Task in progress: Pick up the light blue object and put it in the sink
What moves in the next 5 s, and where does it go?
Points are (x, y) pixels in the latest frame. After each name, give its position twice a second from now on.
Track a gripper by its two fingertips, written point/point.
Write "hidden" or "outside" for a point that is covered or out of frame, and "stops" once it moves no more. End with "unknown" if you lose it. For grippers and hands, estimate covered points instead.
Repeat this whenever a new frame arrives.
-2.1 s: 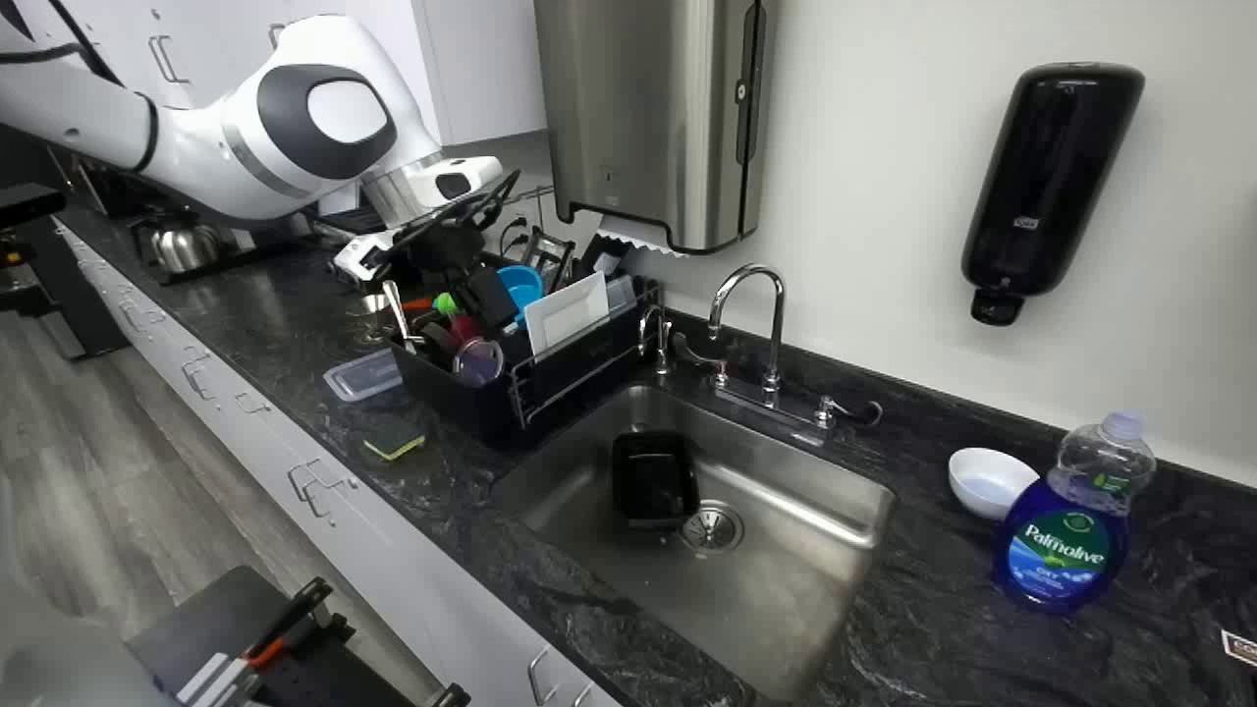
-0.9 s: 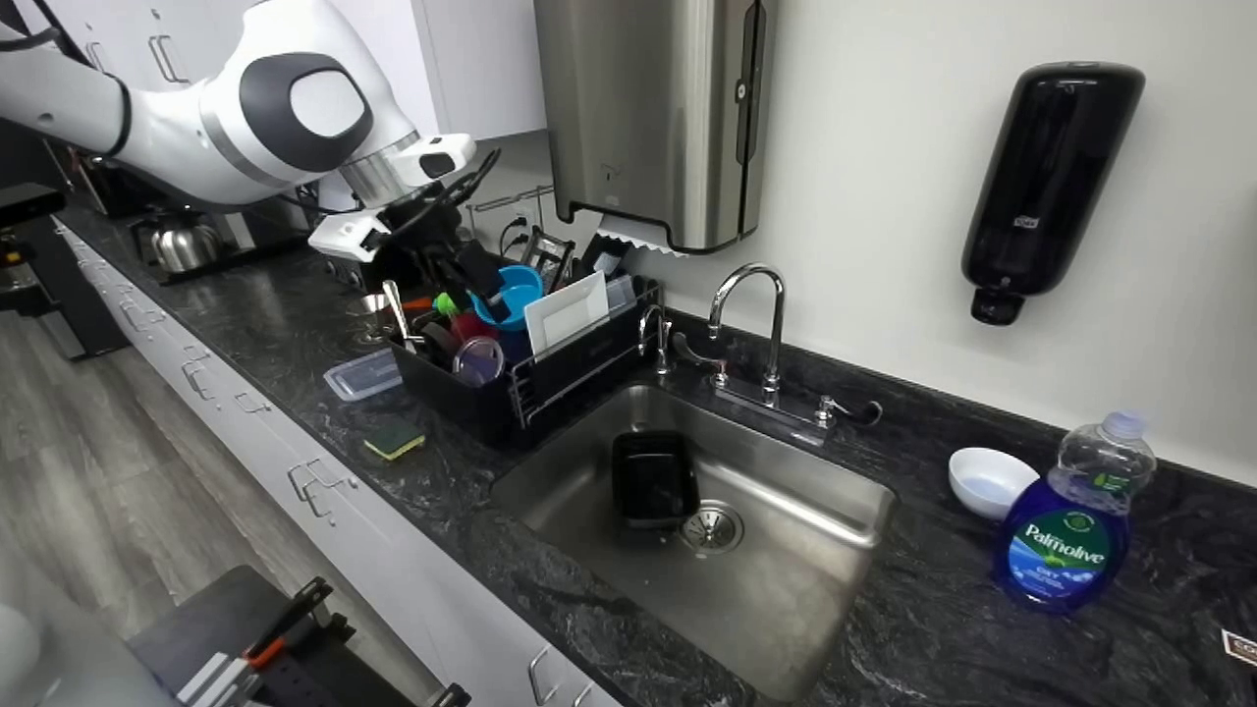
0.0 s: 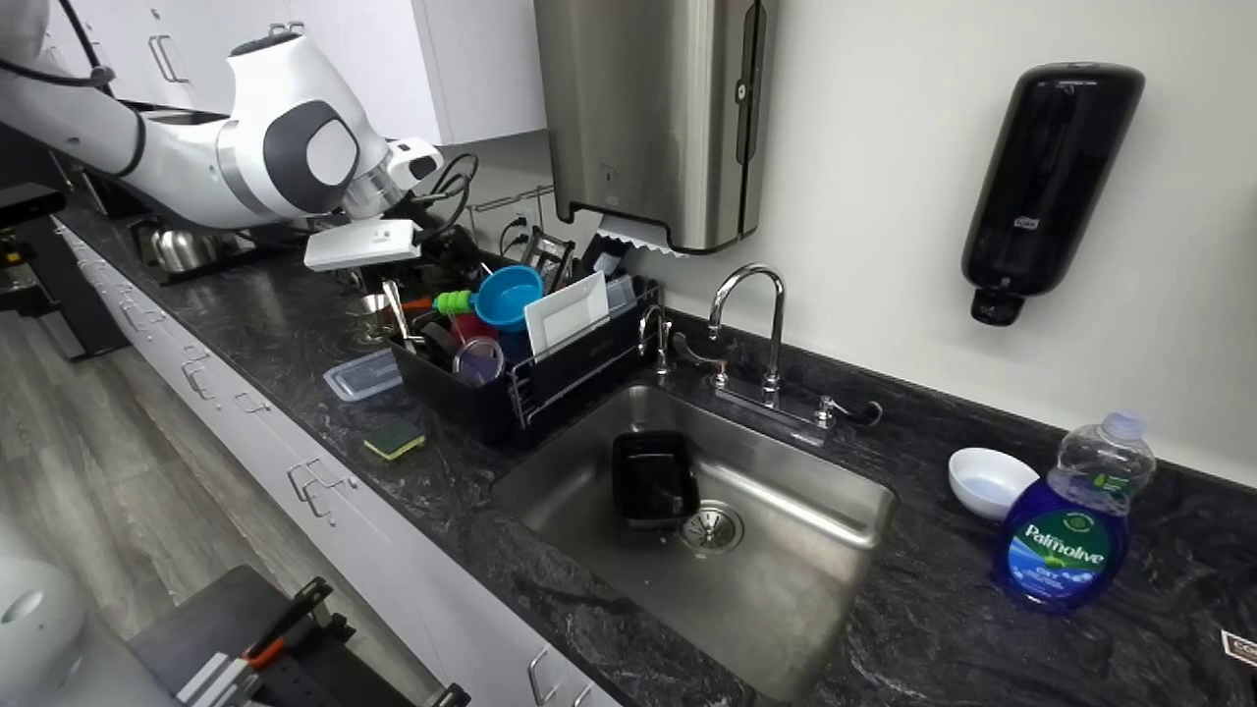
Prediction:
gripper: (476, 285)/(424, 292) (469, 285)/(416, 305) (459, 274)/(411, 306) (459, 270)/(412, 303) (443, 266)/(399, 301) (424, 262)/(392, 302) (423, 256)/(402, 298) (435, 251)/(420, 294) (446, 260)/(432, 303) (453, 272)/(440, 314) (453, 271)/(440, 314)

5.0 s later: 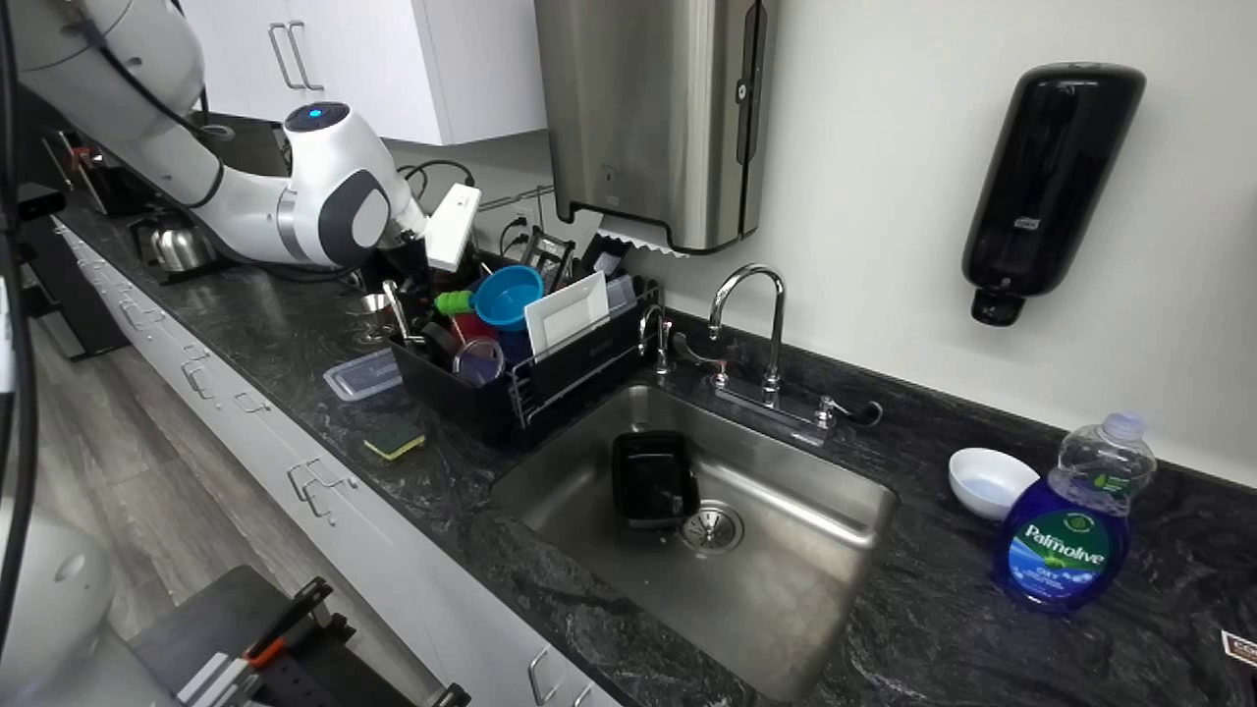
light blue scoop with green handle: (499, 297) (499, 297) (499, 297) (506, 286) (517, 268) (503, 250) (471, 251) (487, 260) (512, 271) (542, 285) (569, 316)
gripper: (453, 271)/(440, 314) (453, 274)/(440, 316) (453, 281)/(444, 316) (453, 289)/(450, 304) (465, 273)/(463, 287) (453, 237)/(451, 252) (424, 248)/(420, 262) (445, 249)/(438, 263) (472, 252)/(463, 266) (513, 250)/(501, 264) (560, 275)/(546, 287)

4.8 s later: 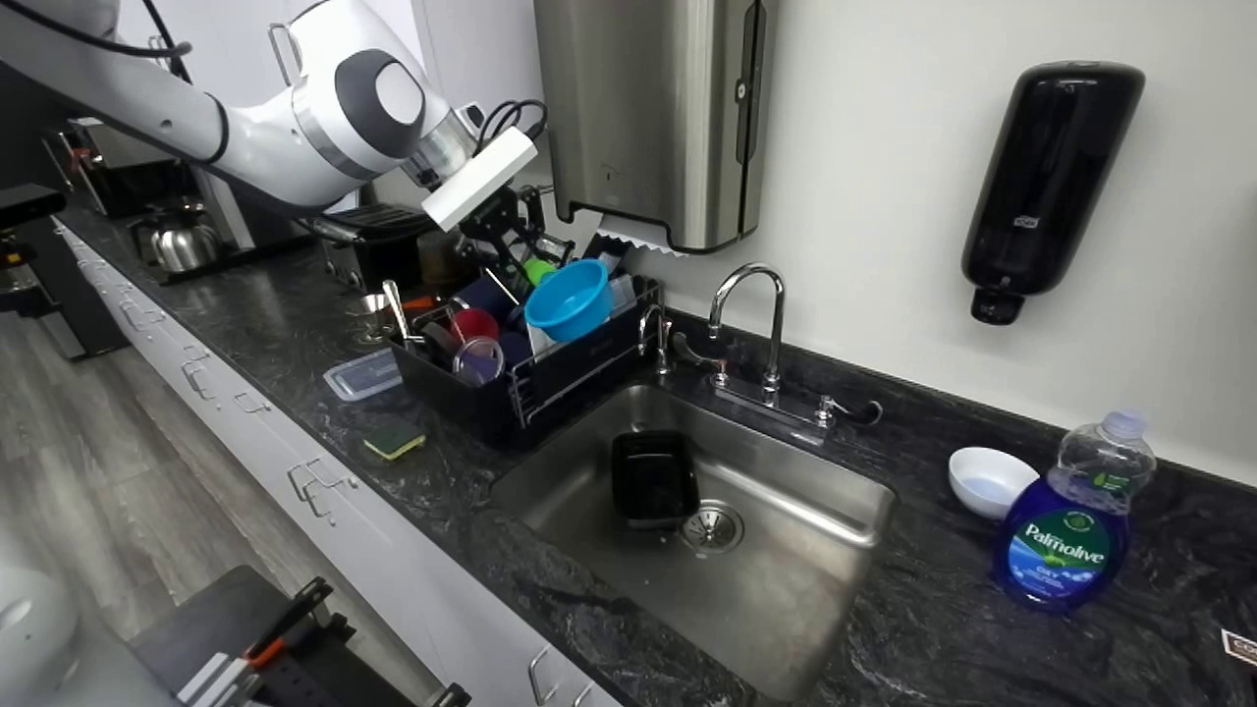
light blue scoop with green handle: (566, 297) (575, 344) (570, 392) (584, 414) (592, 413) (600, 414) (609, 430) (620, 447) (636, 464) (653, 482) (681, 492)
gripper: (543, 260)/(529, 273) (568, 301)/(552, 312) (575, 343)/(558, 351) (605, 362)/(589, 368) (634, 368)/(618, 371) (630, 358)/(615, 361) (618, 357)/(602, 359) (674, 388)/(656, 388) (697, 418)/(681, 415) (717, 428)/(701, 423) (750, 440)/(734, 434)

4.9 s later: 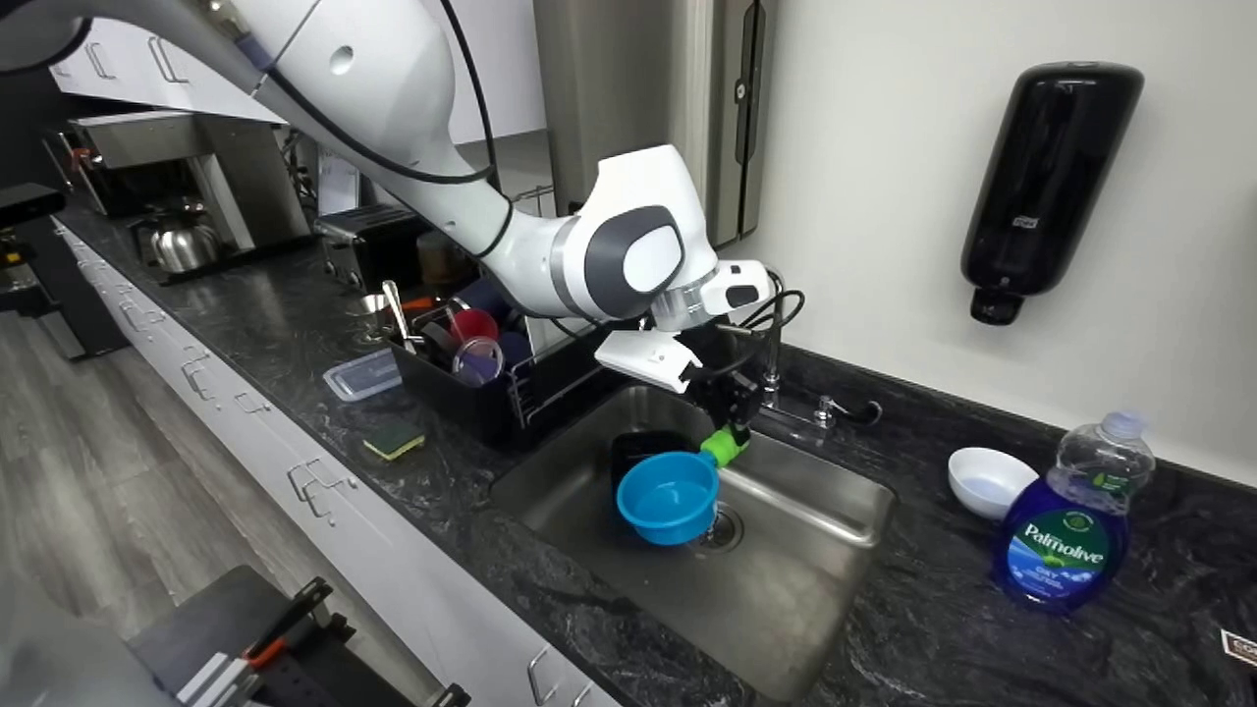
light blue scoop with green handle: (676, 491) (694, 497) (711, 501) (728, 505) (736, 507) (738, 507) (748, 513) (757, 545) (754, 567) (746, 574) (744, 575)
gripper: (744, 437)/(728, 431) (763, 451)/(748, 444) (785, 474)/(770, 467) (798, 464)/(783, 457) (798, 464)/(783, 457) (800, 463)/(785, 456) (811, 475)/(797, 467) (824, 508)/(810, 499) (816, 543)/(802, 534) (803, 532)/(789, 524) (792, 530)/(777, 523)

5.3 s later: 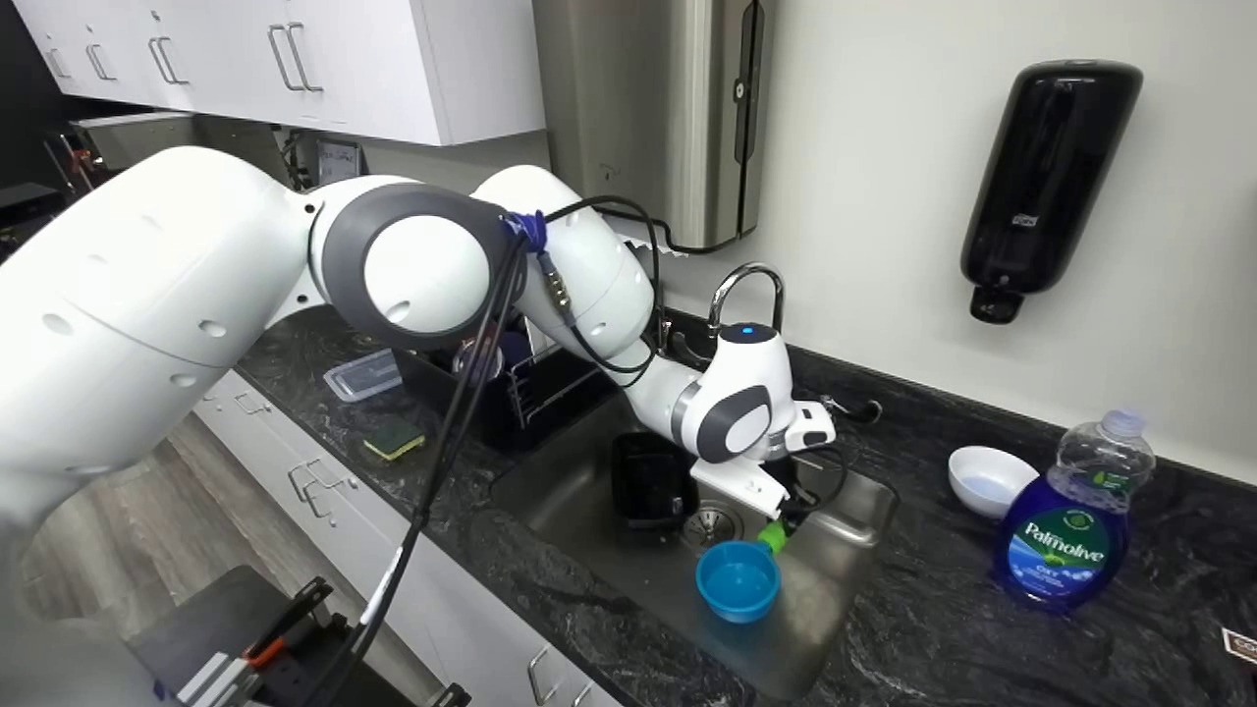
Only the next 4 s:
gripper: (790, 530)/(775, 523) (788, 539)/(773, 532) (787, 545)/(772, 538) (803, 556)/(765, 538) (822, 540)/(771, 518) (806, 519)/(752, 500) (787, 502)/(728, 485) (724, 474)/(666, 463) (679, 474)/(620, 467)

